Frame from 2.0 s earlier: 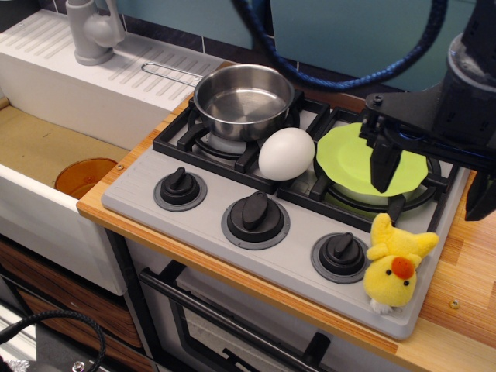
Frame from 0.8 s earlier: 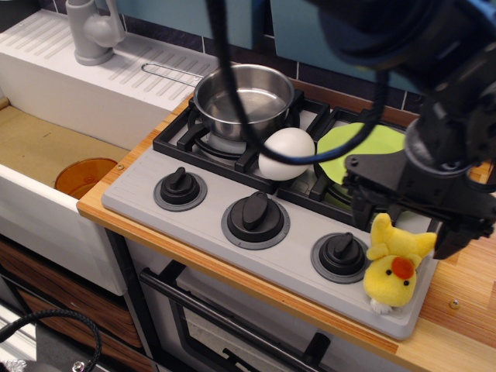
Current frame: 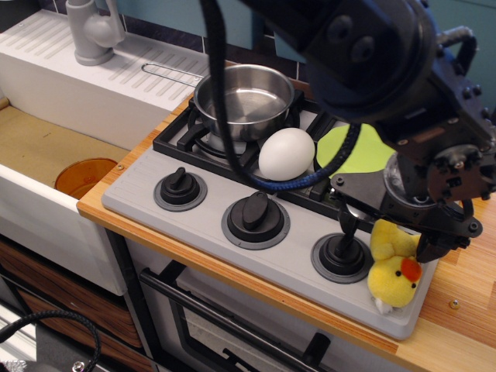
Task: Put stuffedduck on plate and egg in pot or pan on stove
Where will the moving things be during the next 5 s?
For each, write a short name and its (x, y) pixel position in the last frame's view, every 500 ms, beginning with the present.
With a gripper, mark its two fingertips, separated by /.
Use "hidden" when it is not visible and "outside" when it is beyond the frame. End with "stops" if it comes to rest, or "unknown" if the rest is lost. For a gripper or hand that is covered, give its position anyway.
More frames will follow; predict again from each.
yellow stuffed duck: (394, 265) (406, 270) (427, 262) (439, 196) (412, 113) (396, 104) (395, 133) (400, 143) stops
black robot gripper: (349, 236)/(422, 261) (369, 246)/(430, 267) (399, 236)/(450, 251) (413, 178)/(462, 187) (392, 101)/(432, 109) (377, 89)/(416, 99) (375, 95)/(433, 111) (404, 120)/(476, 146) (387, 102)/(465, 132) (375, 88)/(450, 119) (351, 84)/(420, 118)

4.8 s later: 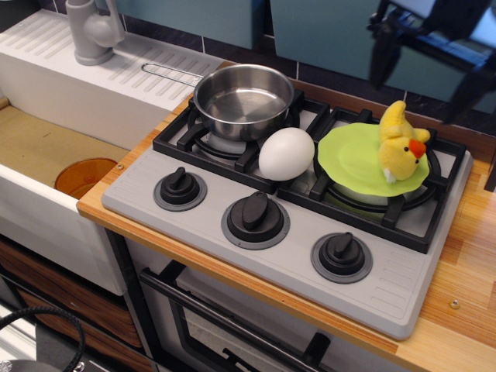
white egg: (286, 154) (286, 154) (286, 154) (286, 154) (286, 154) (286, 154) (282, 156) (282, 157) (283, 157) (292, 121) (280, 68)
black robot gripper: (376, 88)/(448, 122) (315, 79)/(378, 111) (289, 91)/(349, 123) (272, 108)/(331, 140) (261, 117)/(317, 146) (257, 124)/(312, 152) (250, 149)/(307, 172) (246, 168)/(305, 189) (248, 172)/(306, 192) (256, 137)/(314, 157) (247, 81)/(299, 104)

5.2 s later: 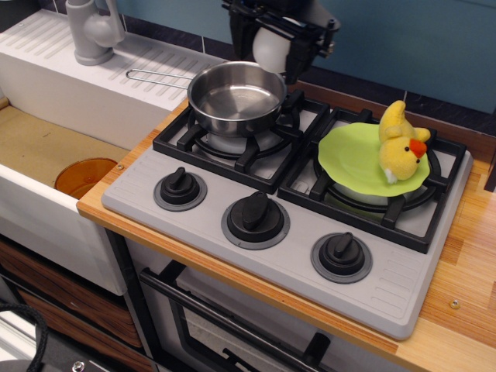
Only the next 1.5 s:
white egg: (272, 48) (250, 63) (236, 75) (234, 96)
black robot gripper: (242, 60)/(291, 84) (222, 72)/(269, 95) (209, 86)/(254, 108) (205, 91)/(257, 115)

